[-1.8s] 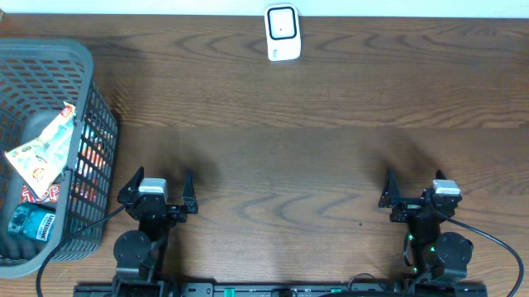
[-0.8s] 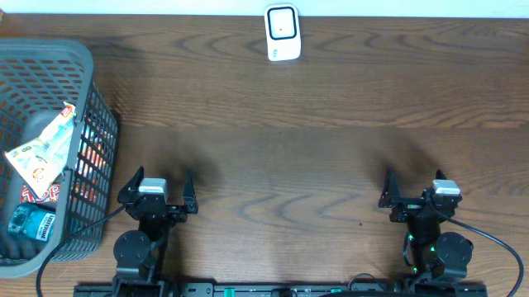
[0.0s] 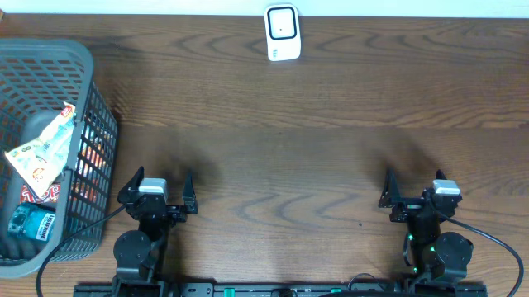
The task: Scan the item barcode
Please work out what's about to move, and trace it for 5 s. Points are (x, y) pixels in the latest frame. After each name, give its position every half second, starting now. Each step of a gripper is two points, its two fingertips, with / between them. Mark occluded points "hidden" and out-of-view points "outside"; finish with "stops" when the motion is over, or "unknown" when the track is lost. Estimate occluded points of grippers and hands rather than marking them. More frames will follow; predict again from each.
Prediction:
robot's left gripper: (143, 168)/(187, 170) (143, 168)/(187, 170) (143, 168)/(187, 170) (143, 168)/(187, 170) (143, 168)/(187, 170) (143, 168)/(187, 169) (114, 157)/(167, 152) (90, 129)/(142, 111) outside/(7, 166) (37, 248)/(43, 204) (52, 257)/(60, 216)

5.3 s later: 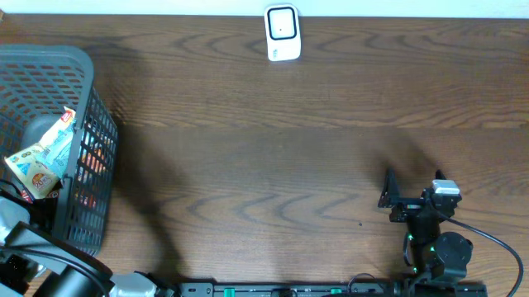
blue Listerine mouthwash bottle: hidden hidden (35, 200) (14, 154) (97, 82) (248, 120) (266, 150) (274, 157) (274, 158) stops
robot's left gripper: (54, 254)/(60, 218) (57, 250)/(62, 222) (21, 214)/(23, 184) outside (133, 85)/(141, 70) (244, 134)/(269, 128) (251, 149)/(276, 149) (256, 156)/(285, 158) (252, 148)/(290, 151) (161, 95)/(211, 90) outside/(11, 127)

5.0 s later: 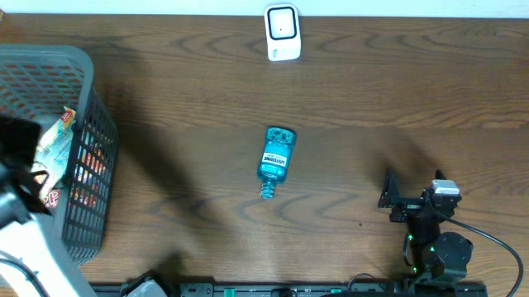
light teal wipes packet: (58, 151) (58, 151) (58, 151) (58, 149) (60, 144) (60, 144) (60, 144) hidden (41, 111) (99, 89) (245, 93)
robot's left gripper: outside/(11, 127) (52, 188)/(53, 147) (63, 173)/(67, 134) (67, 153)/(68, 148) (51, 139)/(51, 138) (24, 147)/(27, 111) (67, 147)/(67, 115) (82, 138)/(82, 135) (37, 109)/(37, 104) (121, 79)/(123, 75) (272, 105)/(276, 103)

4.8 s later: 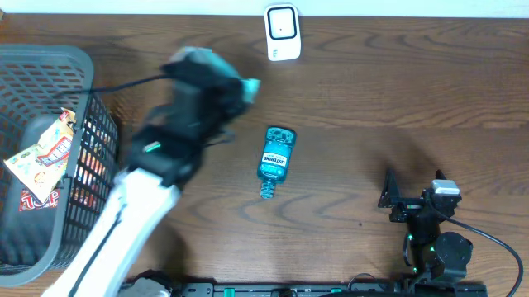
light teal wipes packet: (219, 76) (283, 118) (305, 134) (320, 146) (322, 149) stops
robot's left gripper: (238, 87)/(242, 84) (282, 130)/(286, 129) (302, 141)/(307, 140) (304, 159)/(326, 161) (323, 145)/(324, 146) (323, 157)/(324, 158) (330, 132)/(335, 133) (323, 143)/(330, 143) (312, 159)/(319, 159) (254, 75)/(306, 75) (4, 147)/(34, 96)

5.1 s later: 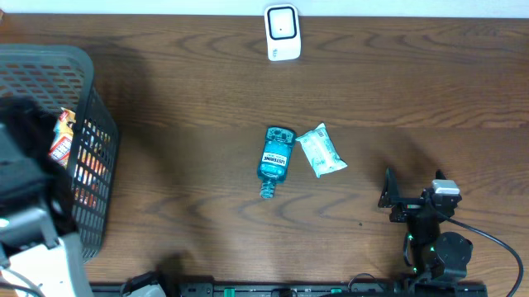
yellow snack bag: (46, 155) (46, 155) (47, 155) (48, 155) (50, 154) (43, 134) (116, 109) (185, 94) (233, 118) (245, 135) (243, 142)
robot's left gripper: outside/(11, 116) outside/(4, 138) (5, 185)/(33, 149) (15, 190)/(42, 157) (30, 175)/(41, 160) (6, 148)/(7, 146) outside (166, 95)/(167, 94) (203, 133)/(204, 131) (215, 155)/(226, 127) (208, 124)/(209, 122)

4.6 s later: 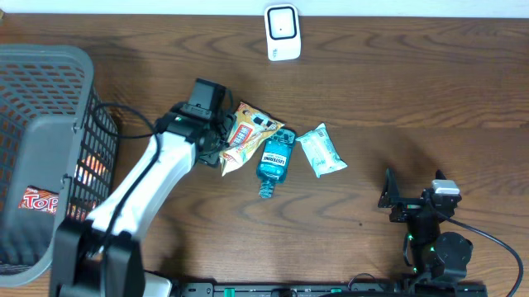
yellow snack bag: (246, 138) (242, 143) (239, 149) stops
robot's left gripper: (213, 149)/(224, 121) (212, 127)/(212, 126) (228, 177)/(229, 176) (229, 171)/(234, 164) (125, 101)/(161, 70) outside/(5, 125) (46, 186)/(65, 149) (60, 176)/(92, 149) (69, 183)/(98, 157) (78, 177)/(91, 163) (76, 180)/(86, 168)

